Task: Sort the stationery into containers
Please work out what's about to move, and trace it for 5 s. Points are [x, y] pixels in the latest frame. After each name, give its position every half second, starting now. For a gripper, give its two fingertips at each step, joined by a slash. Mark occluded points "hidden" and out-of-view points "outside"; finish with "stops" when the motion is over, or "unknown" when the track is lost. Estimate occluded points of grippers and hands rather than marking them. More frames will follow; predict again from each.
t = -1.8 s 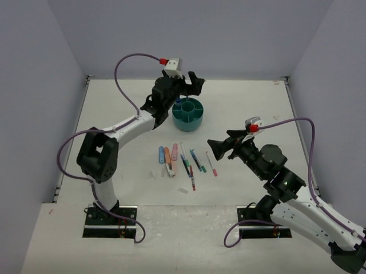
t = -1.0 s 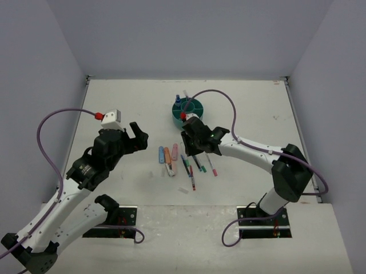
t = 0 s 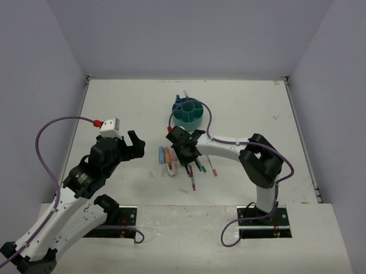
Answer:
blue pen: [185, 166] [186, 161] [187, 156] [198, 150] [215, 146] [216, 147] [216, 147] [216, 148] [214, 148] stops
robot's left gripper: [123, 145]/[144, 143] [122, 144]/[142, 142] [120, 146]/[140, 142] [126, 141]/[146, 135] [150, 157]/[169, 157] [157, 164]/[165, 166] [160, 168]/[166, 169] stops
robot's right gripper: [184, 164]/[186, 163] [184, 165]/[186, 164] [186, 164]/[187, 163] [198, 144]/[200, 143] [215, 144]/[217, 144] [215, 146]/[217, 145] [216, 146]/[217, 146] [215, 147]/[216, 146] [213, 147]/[215, 147] stops

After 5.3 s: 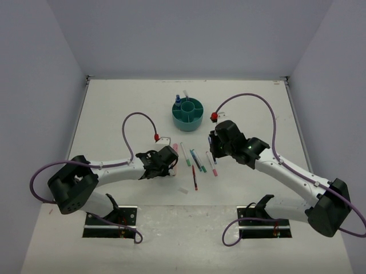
blue pen: [212, 150] [202, 153] [190, 156] [179, 160] [168, 163] [166, 163] [166, 162] [167, 161] [166, 158] stops
robot's left gripper: [162, 170]/[163, 170] [159, 166]/[160, 166] [160, 142]/[161, 142] [160, 137]/[161, 137] [161, 138]/[162, 138] [160, 137]/[161, 137] [160, 137]/[161, 137] [161, 137]/[162, 137] [160, 134]/[161, 134] stops
robot's right gripper: [211, 149]/[213, 149] [200, 157]/[202, 156] [177, 171]/[177, 170] [169, 169]/[170, 168] [165, 163]/[166, 162] [165, 163]/[166, 162] [166, 162]/[167, 161] [167, 161]/[168, 160] [166, 157]/[167, 156] stops

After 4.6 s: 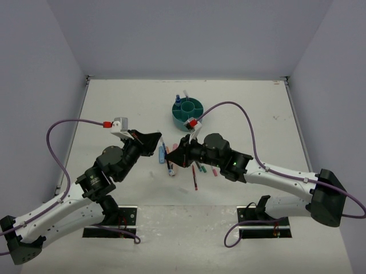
blue pen: [166, 156] [166, 156] [165, 156] [166, 158] [170, 158] [188, 154] [199, 153] [204, 155] [230, 146] [242, 148] [245, 149]
clear pen cap: [160, 134] [159, 134] [158, 134] [158, 134] [157, 135] [156, 144] [165, 157] [173, 166] hidden hidden hidden
robot's left gripper: [159, 134]/[160, 134] [159, 133]/[160, 133] [158, 132]/[159, 132] [157, 132]/[158, 132] [155, 133]/[156, 133] [155, 142]/[156, 143] [170, 159]/[170, 160] [176, 164]/[176, 166] [185, 136]/[186, 136] [199, 171]/[199, 172] [209, 183]/[209, 184]
robot's right gripper: [166, 156]/[167, 155] [166, 156]/[166, 156] [165, 157]/[165, 156] [164, 157]/[165, 156] [167, 160]/[167, 159] [188, 154]/[189, 153] [198, 153]/[199, 152] [203, 153]/[204, 152] [229, 145]/[230, 145] [241, 147]/[243, 146] [245, 148]/[246, 147]

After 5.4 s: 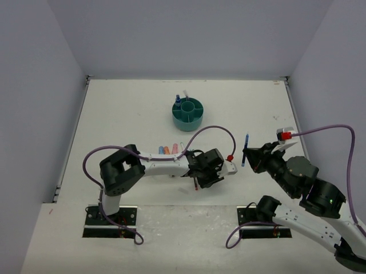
blue pen: [245, 150] [246, 148] [246, 146] [242, 146] stops
robot's left gripper: [208, 182]/[209, 187] [209, 172]/[215, 183] [212, 179]/[226, 181] [200, 184]/[209, 182] [198, 182]/[206, 181] [197, 182]/[205, 182] [202, 182]/[206, 183] [204, 183]/[205, 183] [201, 187]/[202, 188] [199, 191]/[201, 193] [196, 186]/[203, 195]
robot's right gripper: [244, 148]/[246, 148] [245, 148]/[247, 147] [246, 145]/[247, 145] [243, 145]/[244, 145] [238, 144]/[240, 144] [237, 144]/[239, 144] [236, 145]/[238, 144] [238, 145]/[239, 145] stops

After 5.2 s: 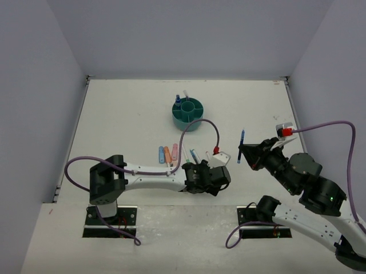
blue pen: [241, 146] [241, 145] [242, 145] [241, 145] [241, 146] [241, 146] [239, 147] [237, 147] [235, 148] [233, 149] [232, 150]
robot's left gripper: [203, 180]/[215, 186] [198, 188]/[208, 185] [198, 189]/[206, 186] [195, 191]/[205, 188] [196, 191]/[207, 188] stops
robot's right gripper: [240, 145]/[241, 144] [241, 144]/[242, 143] [241, 144]/[242, 144] [240, 145]/[242, 144] [240, 145]/[241, 144] [240, 145]/[241, 144] [238, 146]/[239, 145] [236, 146]/[237, 146] [234, 147]/[235, 147] [231, 149]/[233, 148] [230, 149]/[232, 148]

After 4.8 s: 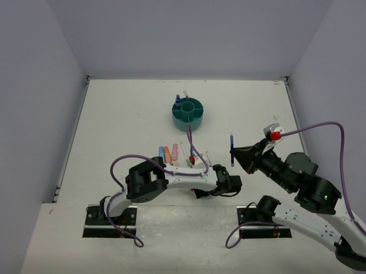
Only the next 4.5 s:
blue pen: [232, 150] [231, 150] [231, 150] [231, 150] [231, 150] [232, 149] [232, 148] [239, 145] stops
robot's left gripper: [196, 191]/[206, 186] [198, 191]/[207, 186] [198, 190]/[205, 187] [198, 188]/[205, 186] [202, 182]/[209, 186] [198, 180]/[207, 189] [197, 176]/[212, 186] [195, 183]/[209, 179] [195, 183]/[203, 178] [197, 184]/[205, 179]
robot's right gripper: [231, 149]/[232, 148] [230, 149]/[231, 148] [229, 149]/[231, 148] [229, 149]/[231, 148] [230, 149]/[231, 148] [230, 150]/[231, 149] [229, 149]/[230, 148] [242, 142]/[243, 142] [241, 142]/[242, 142] [236, 143]/[238, 143]

